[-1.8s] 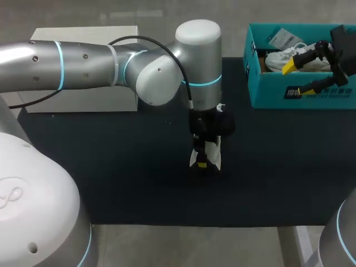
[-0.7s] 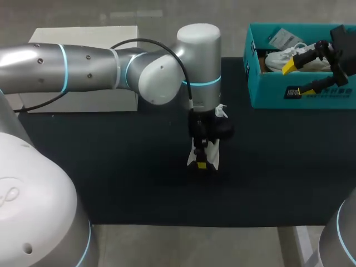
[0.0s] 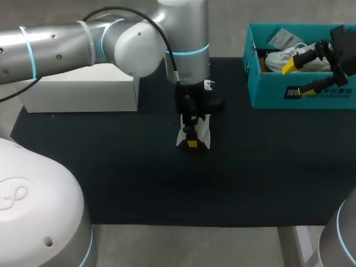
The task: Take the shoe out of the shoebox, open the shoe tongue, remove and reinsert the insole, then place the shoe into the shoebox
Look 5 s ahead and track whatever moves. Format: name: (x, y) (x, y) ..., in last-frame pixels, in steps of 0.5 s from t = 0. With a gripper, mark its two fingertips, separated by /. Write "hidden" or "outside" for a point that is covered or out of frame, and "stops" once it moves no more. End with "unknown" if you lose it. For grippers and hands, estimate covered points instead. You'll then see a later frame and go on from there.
white sneaker with black logo: (195, 112) (192, 91) (189, 70) (189, 66) (181, 58) (149, 44) (112, 30) (74, 27) (51, 26) (45, 28) (43, 30)
robot's left gripper: (195, 144)/(195, 147) (185, 117)/(184, 120) (183, 93)/(183, 96) (185, 93)/(184, 95) (180, 88)/(180, 91) (139, 66)/(138, 69) (101, 53)/(99, 56) (64, 50)/(63, 53) (39, 49)/(37, 52) (23, 53)/(22, 56) (22, 53)/(21, 55)

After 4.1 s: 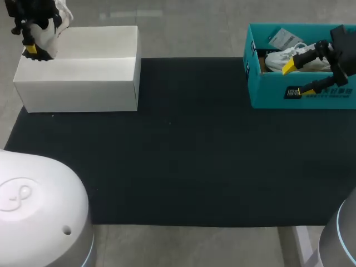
white sneaker with black logo: (47, 26) (45, 29) (43, 31) (42, 32) (49, 32) (55, 40) (57, 48) (61, 49) (67, 58) (73, 70) (79, 81)
robot's left gripper: (36, 50)/(34, 52) (21, 53)/(20, 56) (22, 53)/(20, 55) (16, 53)/(13, 55) (11, 46)/(6, 47) (10, 46)/(5, 46) (15, 48)/(11, 47) (20, 47)/(15, 46) (30, 61)/(26, 60) (37, 76)/(33, 76) (41, 89)/(37, 88)

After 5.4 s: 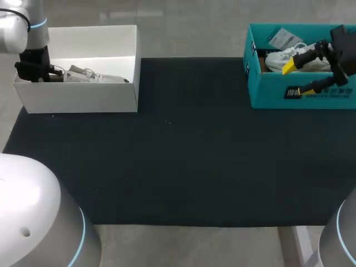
robot's left gripper: (45, 93)/(41, 93) (52, 90)/(36, 88) (54, 75)/(31, 73) (46, 47)/(19, 50) (42, 34)/(14, 35) stops
robot's right gripper: (283, 73)/(297, 91) (283, 73)/(297, 91) (283, 73)/(297, 91) (283, 73)/(297, 91) (283, 73)/(297, 91) (293, 68)/(312, 79) (323, 48)/(349, 51) (318, 47)/(347, 47) (331, 45)/outside (331, 42)/outside (335, 47)/outside

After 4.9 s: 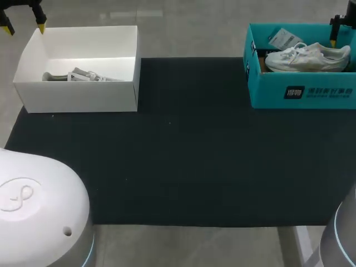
plain white sneaker: (309, 60) (309, 60) (309, 60) (309, 63) (308, 65) (310, 60) (314, 45) (317, 37) (319, 34) (321, 22) (315, 16)
robot's right gripper: (334, 45)/outside (332, 49)/outside (333, 54)/outside (330, 63)/(354, 65) (340, 67)/(348, 67) (345, 62)/(348, 63) (354, 48)/outside outside outside outside outside

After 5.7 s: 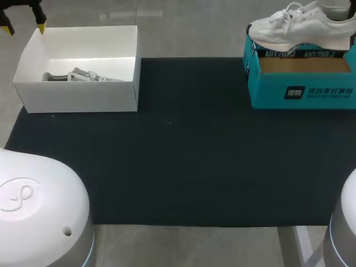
plain white sneaker: (303, 28) (303, 29) (301, 32) (290, 42) (268, 55) (240, 76) (222, 100) (213, 125) (206, 141) (200, 151) (204, 154)
robot's right gripper: (354, 29)/outside (354, 30)/outside (353, 34)/outside (342, 44)/(347, 46) (324, 57)/(330, 58) (288, 86)/(293, 87) (282, 96)/(287, 97) (269, 119)/(273, 120) (255, 138)/(260, 139) (248, 149)/(252, 150) (250, 154)/(254, 155)

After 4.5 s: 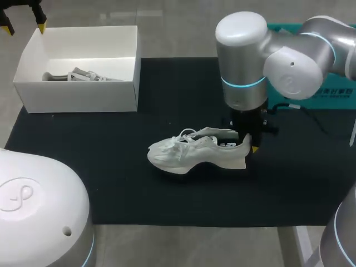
plain white sneaker: (200, 151) (204, 154) (210, 155) (213, 157) stops
robot's right gripper: (248, 149)/(252, 150) (250, 154)/(254, 155) (256, 156)/(260, 157) (254, 155)/(269, 159) (256, 135)/(284, 146) (262, 120)/(291, 134) (264, 120)/(292, 135) (257, 120)/(288, 131) (264, 123)/(296, 123) (266, 124)/(292, 117) (273, 129)/(289, 114)

